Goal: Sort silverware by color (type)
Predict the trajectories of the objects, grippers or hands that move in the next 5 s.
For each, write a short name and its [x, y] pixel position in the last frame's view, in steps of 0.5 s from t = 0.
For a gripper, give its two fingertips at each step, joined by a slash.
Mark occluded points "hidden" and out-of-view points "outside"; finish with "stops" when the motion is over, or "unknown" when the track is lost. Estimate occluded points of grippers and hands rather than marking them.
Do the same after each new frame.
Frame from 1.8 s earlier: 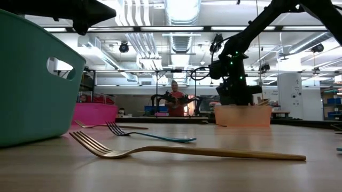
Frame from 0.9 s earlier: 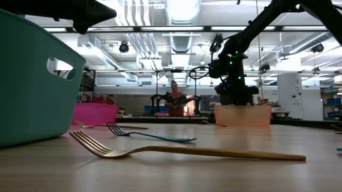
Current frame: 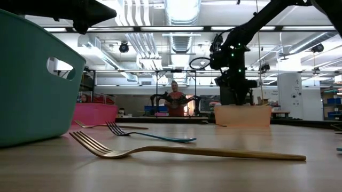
robot's left gripper: [116, 14]/[116, 13] [116, 14]/[116, 13] [116, 14]/[116, 13] [118, 19]/[118, 18] [131, 29]/[132, 28] [128, 61]/[129, 61] [127, 65]/[127, 65] [129, 60]/[129, 61] [133, 63]/[133, 63] [131, 58]/[131, 58] [125, 53]/[125, 53]
robot's right gripper: [239, 106]/[238, 106] [238, 102]/[237, 102] [239, 102]/[238, 101] [224, 91]/[224, 91] [197, 81]/[197, 81] [196, 82]/[196, 82] [189, 81]/[189, 81] [178, 79]/[178, 79] [188, 101]/[188, 101] [194, 102]/[194, 102] [199, 103]/[199, 103]

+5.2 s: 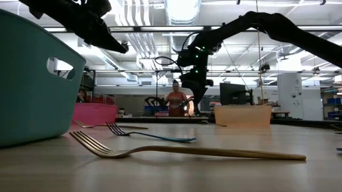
black fork: [213, 124] [213, 124] [213, 124] [213, 124] [214, 123] [212, 122] [202, 121] [188, 117] [159, 99] [158, 72] [162, 83]
robot's left gripper: [125, 51]/[124, 51] [126, 45]/[126, 45] [125, 46]/[125, 46] [125, 46]/[125, 46] [125, 46]/[125, 46] [126, 46]/[125, 46] [126, 44]/[126, 44] [127, 47]/[128, 47] [129, 46]/[129, 46] [127, 43]/[128, 42] [129, 41]/[129, 40]
robot's right gripper: [198, 103]/[198, 103] [195, 102]/[196, 102] [199, 108]/[203, 108] [205, 120]/[209, 118] [203, 124]/[207, 123] [201, 124]/[204, 123] [182, 119]/[182, 119] [172, 110]/[172, 110] [154, 80]/[154, 80] [151, 56]/[151, 56] [157, 75]/[157, 75]

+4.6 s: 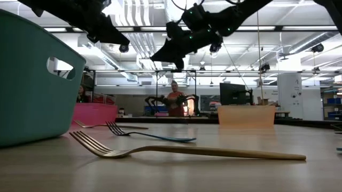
black fork: [158, 67] [163, 88] [167, 109] [171, 125] [171, 125] [168, 124] [163, 100] [158, 71] [152, 42] [150, 35] [148, 35]
robot's left gripper: [128, 42]/[128, 42] [129, 41]/[129, 40] [129, 41]/[129, 40] [129, 41]/[129, 40] [129, 41]/[129, 40] [129, 39]/[130, 38] [132, 30]/[132, 29] [137, 13]/[137, 9] [143, 21]/[144, 16] [143, 19]/[143, 19] [140, 22]/[140, 22]
robot's right gripper: [152, 58]/[152, 59] [161, 78]/[161, 78] [170, 88]/[170, 88] [165, 97]/[165, 98] [163, 129]/[163, 128] [158, 127]/[158, 127] [155, 78]/[155, 78] [152, 35]/[152, 35] [144, 27]/[144, 27] [144, 28]/[144, 28] [144, 35]/[145, 37]

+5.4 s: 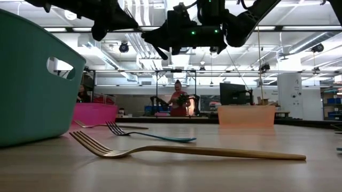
black fork: [147, 35] [140, 29] [128, 37] [113, 55] [100, 77] [102, 86] [103, 90] [103, 90] [103, 90] [103, 90] hidden
robot's left gripper: [136, 24]/[136, 24] [131, 19]/[131, 19] [120, 27]/[120, 27] [110, 43]/[110, 43] [100, 72]/[100, 72] [105, 85]/[105, 85] [104, 88]/[104, 88] stops
robot's right gripper: [144, 37]/[146, 40] [145, 39]/[147, 42] [152, 55]/[156, 56] [170, 70]/[174, 69] [184, 78]/[187, 77] [189, 81]/[192, 80] [190, 81]/[192, 80] [190, 81]/[192, 80] [190, 80]/[192, 79] [191, 81]/[193, 80] [193, 88]/[195, 86]

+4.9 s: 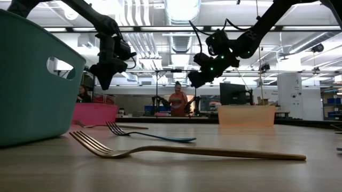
robot's left gripper: [104, 88]/[106, 88] [115, 72]/[116, 71] [127, 47]/[128, 46] [121, 59]/[121, 57] [119, 64]/[119, 62] [121, 70]/[121, 68] [126, 69]/[126, 67] [120, 58]/[119, 55] [117, 32]/[115, 26] [114, 26]/[112, 20] [115, 28]/[112, 22]
robot's right gripper: [192, 85]/[194, 84] [193, 83]/[196, 82] [177, 63]/[179, 64] [172, 65]/[174, 67] [169, 60]/[171, 63] [168, 56]/[170, 60] [167, 50]/[168, 55] [167, 37]/[169, 43] [182, 46]/[184, 53] [332, 96]/[323, 101] outside

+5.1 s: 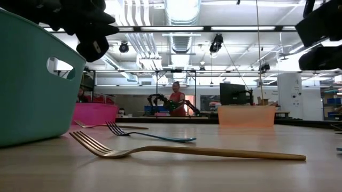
blue fork: [340, 149] [340, 149] [340, 149] [340, 149] [340, 149] [336, 146] [317, 128] [298, 111] [256, 93] [181, 75] [170, 61]
robot's left gripper: [115, 29]/[112, 23] [114, 33]/[112, 27] [115, 32]/[113, 25] [115, 31]/[113, 25] [116, 31]/[113, 25] [116, 30]/[113, 24] [116, 29]/[114, 23] [116, 29]/[114, 22] [126, 29]/[125, 24] [132, 45]/[131, 37] [141, 37]/[142, 30]
robot's right gripper: outside outside outside outside outside outside outside outside [229, 79]/[229, 79] [178, 74]/[178, 74] [168, 60]/[168, 60]

